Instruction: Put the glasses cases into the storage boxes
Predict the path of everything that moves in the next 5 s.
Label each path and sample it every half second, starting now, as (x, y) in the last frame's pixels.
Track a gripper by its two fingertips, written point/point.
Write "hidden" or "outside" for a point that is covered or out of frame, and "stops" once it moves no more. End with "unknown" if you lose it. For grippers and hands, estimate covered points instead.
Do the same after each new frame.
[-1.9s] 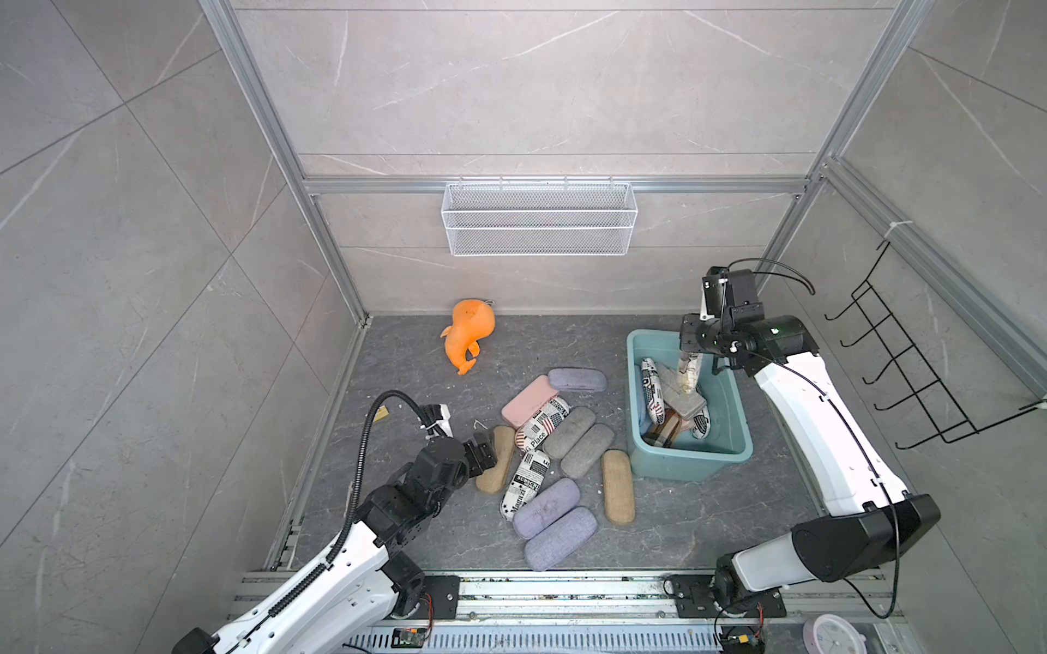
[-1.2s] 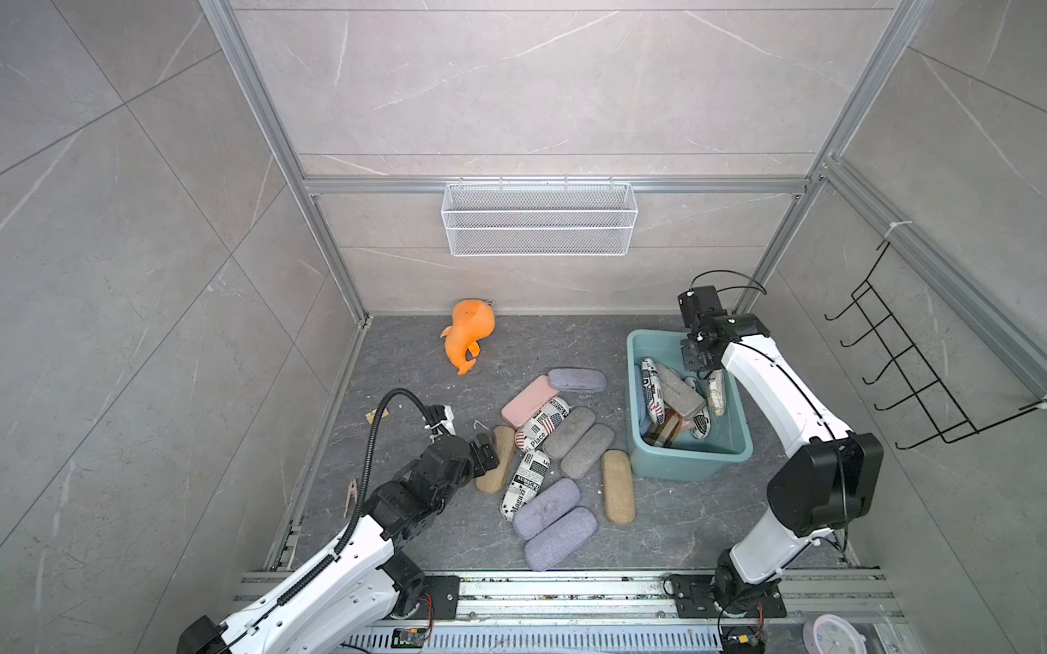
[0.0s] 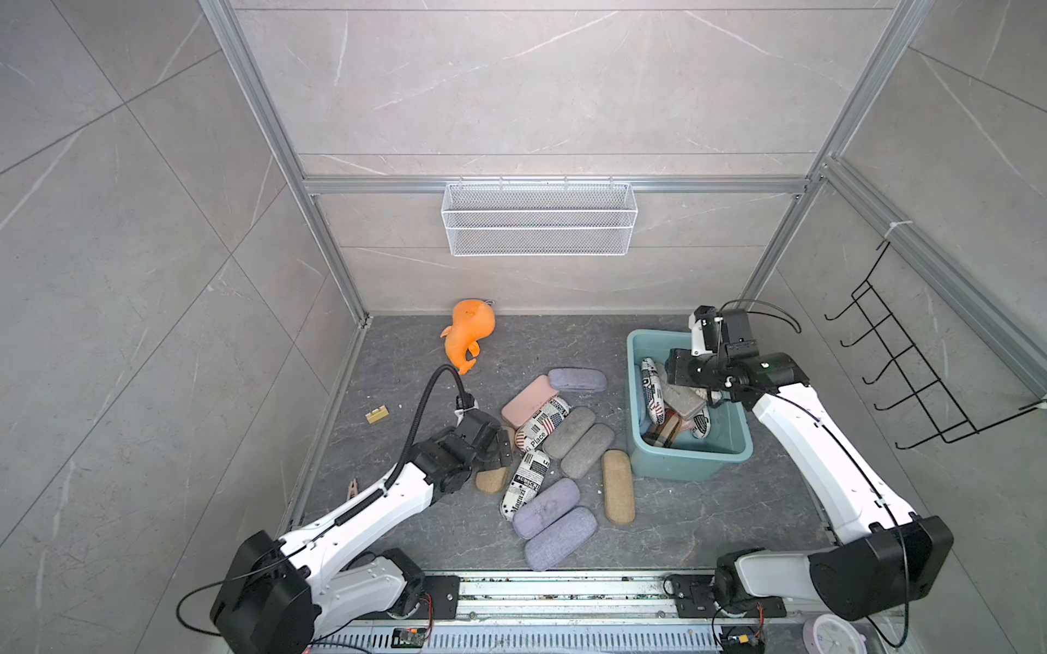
tan glasses case: (496, 459) (494, 459) (493, 458) (492, 451) (492, 418) (498, 400) (503, 395) (508, 393) (541, 373) (642, 355) (672, 395)
robot's left gripper: (463, 451)/(505, 444) (474, 456)/(514, 457) (471, 472)/(507, 474) (475, 465)/(502, 465) (478, 443)/(504, 442) (497, 420)/(520, 422) (500, 417)/(523, 419) (496, 416)/(531, 418) (470, 427)/(507, 425) (459, 438)/(498, 429) (464, 434)/(503, 426)
robot's right gripper: (666, 366)/(694, 368) (615, 365)/(644, 366) (605, 370)/(632, 370) (593, 373)/(619, 373) (575, 371)/(599, 373) (521, 379)/(543, 379) (501, 391)/(517, 389) (502, 394)/(513, 392) (530, 366)/(542, 364) (646, 342)/(662, 342) (666, 367)/(682, 366)

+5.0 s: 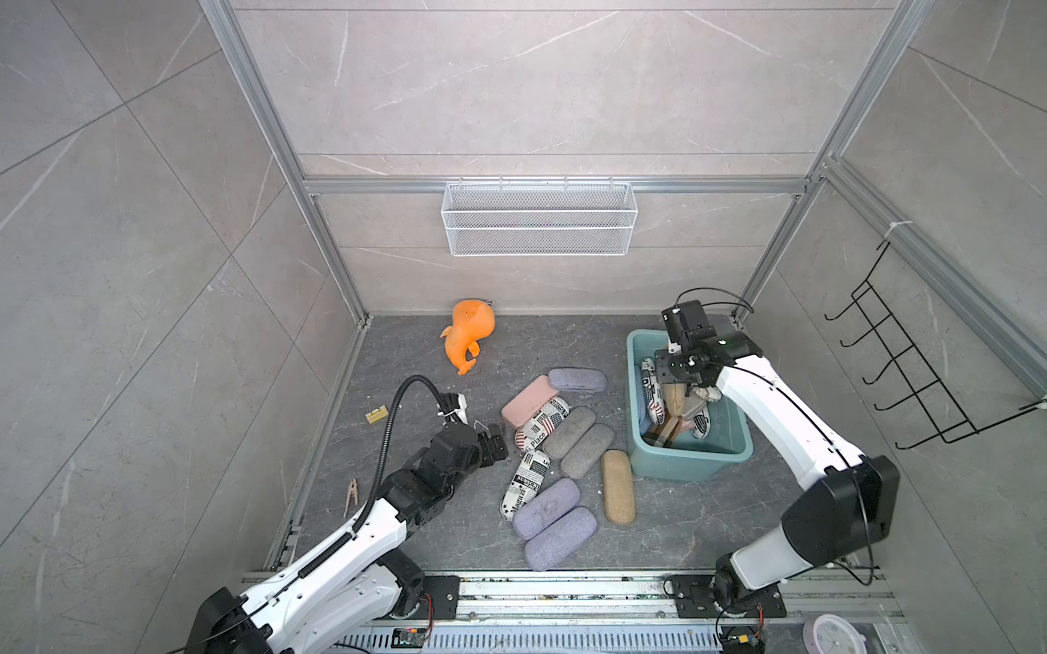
newspaper-print glasses case: (525, 484) (525, 484) (525, 484) (525, 484) (521, 485) (504, 488) (484, 489) (483, 489) hidden (489, 479) (493, 470)
robot's left gripper: (464, 435)/(504, 426) (483, 440)/(522, 436) (496, 450)/(530, 451) (509, 472)/(541, 482) (513, 472)/(544, 482) (490, 481)/(516, 488) (470, 474)/(506, 475) (459, 499)/(498, 495) (465, 508)/(491, 505) (466, 495)/(503, 494) (472, 487)/(497, 486)
robot's right gripper: (665, 369)/(681, 368) (655, 374)/(679, 372) (655, 371)/(680, 371) (645, 372)/(671, 374) (643, 377)/(670, 379) (636, 378)/(663, 379) (631, 376)/(657, 376) (629, 378)/(655, 378) (616, 386)/(640, 385) (606, 380)/(630, 379) (600, 379)/(624, 377)

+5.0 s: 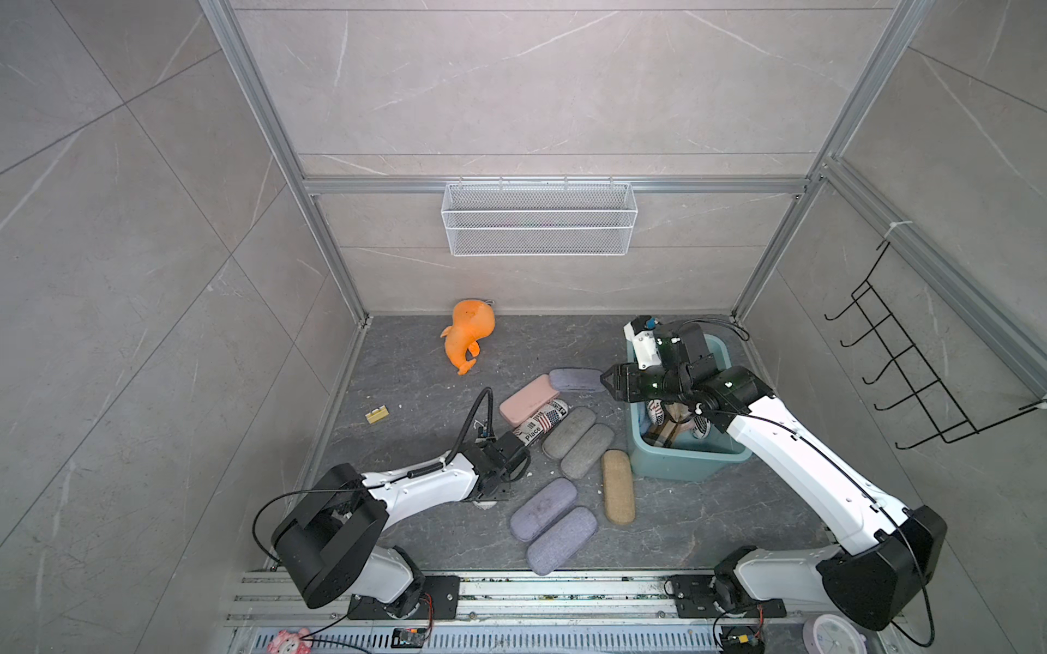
newspaper-print glasses case: (491, 474) (517, 419) (533, 392) (551, 390) (569, 387) (597, 381) (671, 378) (690, 387) stops
robot's left gripper: (473, 487)/(498, 486) (504, 439)/(529, 442) (527, 413)/(550, 418) (502, 419)/(542, 426) (457, 447)/(499, 440) (454, 454)/(496, 445) (456, 459)/(498, 451) (461, 456)/(502, 447) (475, 460)/(515, 456) (503, 475)/(541, 484) (508, 488)/(545, 506)
robot's right gripper: (601, 379)/(625, 377) (557, 393)/(580, 390) (526, 388)/(547, 386) (522, 381)/(536, 379) (543, 368)/(559, 365) (589, 369)/(606, 367) (664, 357)/(682, 357) (683, 359)/(700, 358) (670, 365)/(694, 364) (670, 352)/(697, 353) (644, 353)/(677, 351)

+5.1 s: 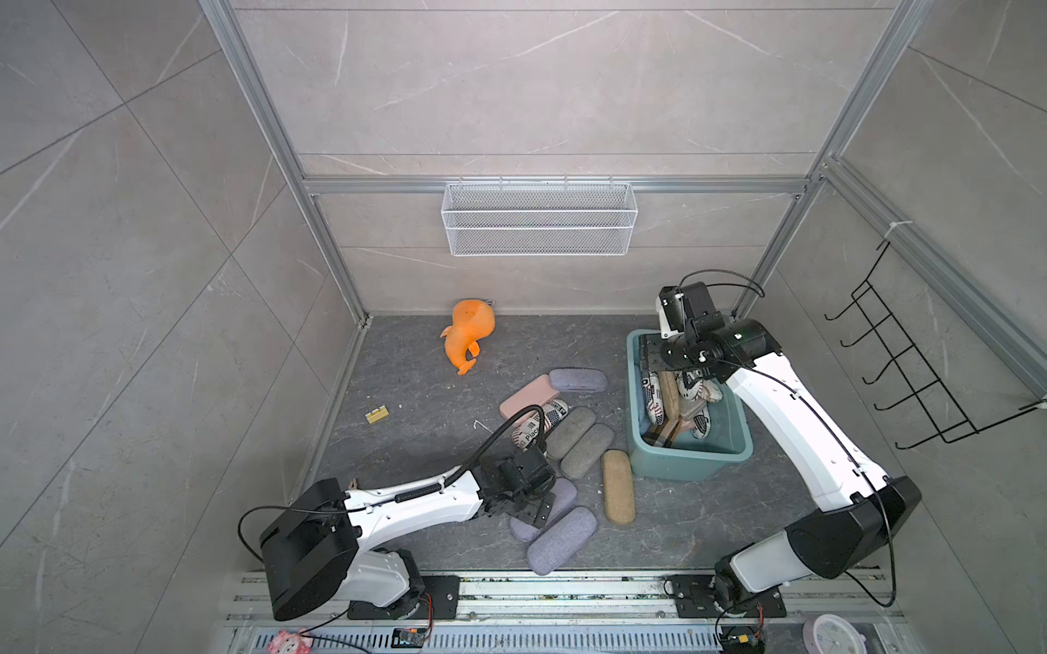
purple glasses case: (543, 510) (547, 510) (552, 508) (545, 501) (532, 494) (532, 494) (547, 504) (547, 505) (525, 502) (522, 468) (514, 410)
robot's left gripper: (508, 491)/(545, 509) (511, 495)/(548, 515) (523, 496)/(559, 515) (515, 502)/(545, 516) (502, 505)/(521, 513) (504, 487)/(525, 494) (507, 492)/(543, 505) (520, 499)/(553, 518) (511, 501)/(536, 514) (502, 477)/(528, 486) (508, 424)/(532, 427)
robot's right gripper: (641, 354)/(673, 352) (616, 360)/(648, 358) (611, 360)/(643, 358) (611, 360)/(643, 358) (610, 361)/(640, 359) (595, 360)/(624, 358) (596, 364)/(626, 362) (598, 370)/(630, 368) (601, 370)/(631, 368) (597, 367)/(625, 366) (571, 370)/(597, 369)

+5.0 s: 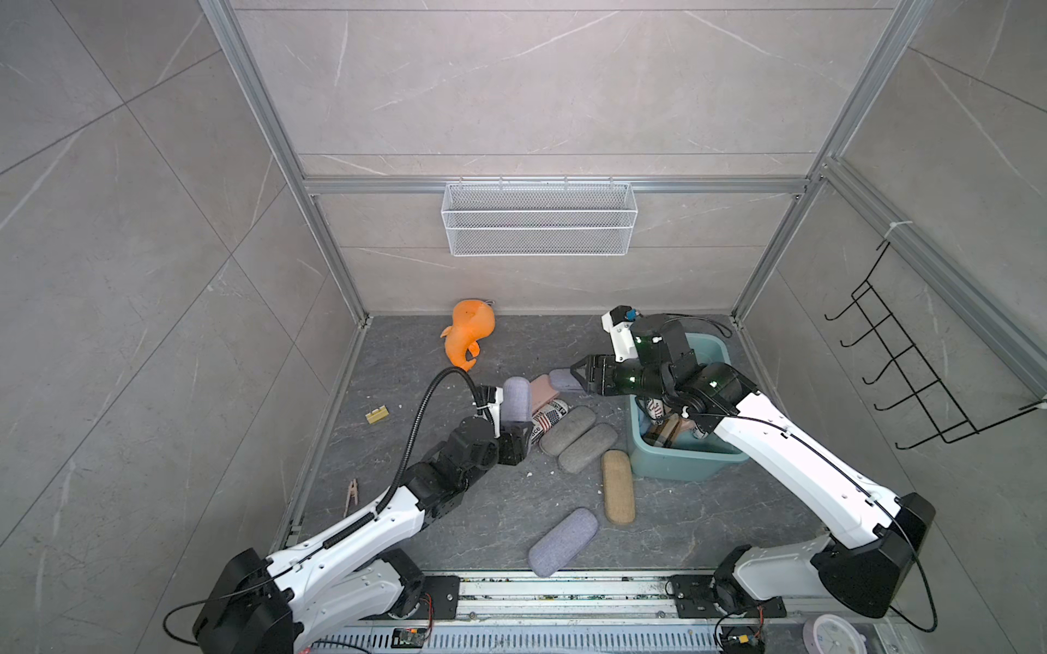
purple glasses case: (514, 410) (537, 401) (550, 390) (608, 376) (664, 384) (651, 411) stops
robot's left gripper: (508, 424)/(532, 427) (533, 412)/(554, 416) (527, 407)/(561, 414) (493, 425)/(530, 429) (497, 437)/(533, 441) (501, 450)/(539, 457) (513, 480)/(551, 498) (531, 509)/(567, 541) (548, 520)/(582, 552) (554, 526)/(578, 545) (539, 502)/(565, 517)
robot's right gripper: (571, 370)/(597, 369) (534, 385)/(554, 385) (535, 386)/(547, 386) (621, 344)/(636, 345) (652, 377)/(667, 378) (640, 389)/(663, 391) (646, 381)/(669, 382) (648, 378)/(682, 381) (657, 382)/(694, 384) stops

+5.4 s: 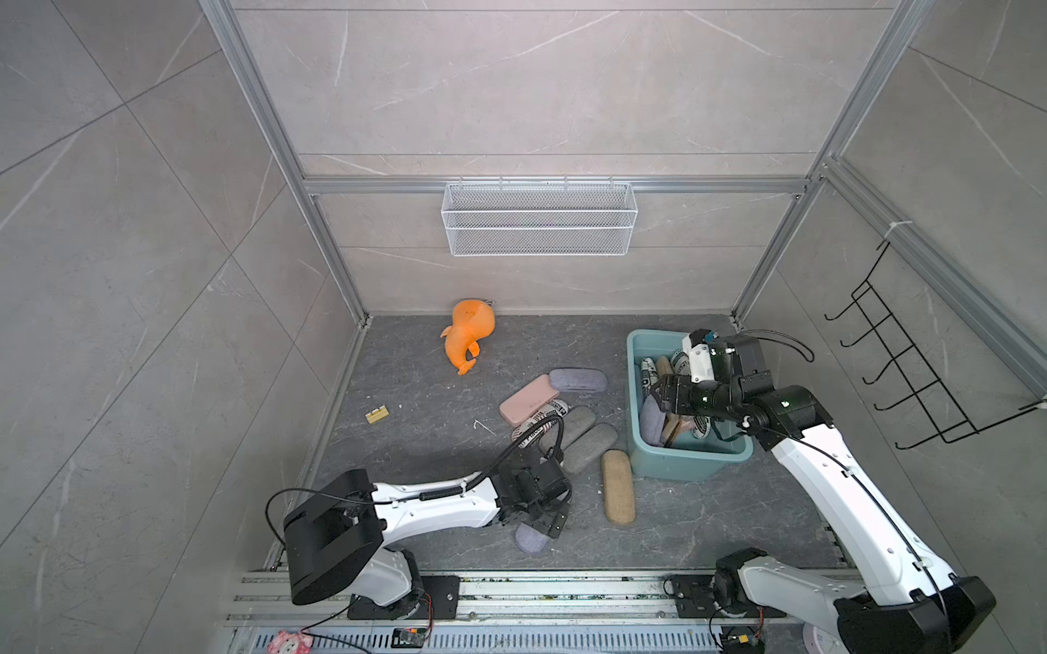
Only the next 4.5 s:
purple glasses case: (543, 517) (542, 517) (543, 513) (573, 441) (585, 412) (591, 409) (679, 374) (679, 419) (669, 419) (669, 419)
robot's left gripper: (525, 499)/(560, 519) (525, 512)/(561, 533) (526, 516)/(552, 530) (551, 435)/(577, 444) (575, 424)/(599, 435) (566, 419)/(601, 435) (512, 436)/(550, 447) (511, 441)/(549, 452) (523, 450)/(561, 460) (576, 472)/(618, 488)
robot's right gripper: (652, 390)/(683, 392) (649, 393)/(681, 396) (645, 395)/(670, 398) (615, 398)/(637, 400) (583, 401)/(600, 402) (589, 395)/(599, 396) (674, 358)/(690, 359) (671, 406)/(686, 407) (662, 400)/(689, 402) (669, 394)/(703, 398)

